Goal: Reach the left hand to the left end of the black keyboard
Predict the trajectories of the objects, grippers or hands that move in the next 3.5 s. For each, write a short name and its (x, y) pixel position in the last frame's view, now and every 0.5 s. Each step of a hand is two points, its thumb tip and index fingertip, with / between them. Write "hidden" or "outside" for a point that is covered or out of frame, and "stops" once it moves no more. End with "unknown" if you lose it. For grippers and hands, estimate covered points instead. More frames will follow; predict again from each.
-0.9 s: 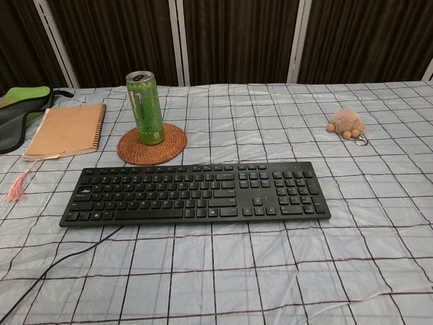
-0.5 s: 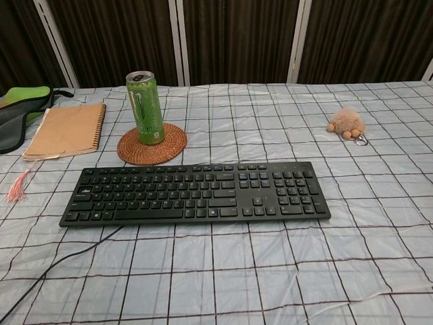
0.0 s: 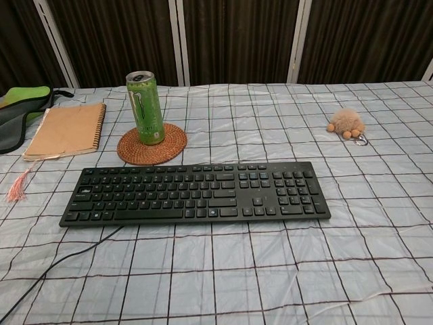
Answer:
left robot hand: outside outside (35, 184)/(81, 150) (74, 201)/(113, 171) (78, 209)/(116, 179) (80, 215)/(118, 186) (81, 214)/(119, 185) (66, 169)/(103, 131)

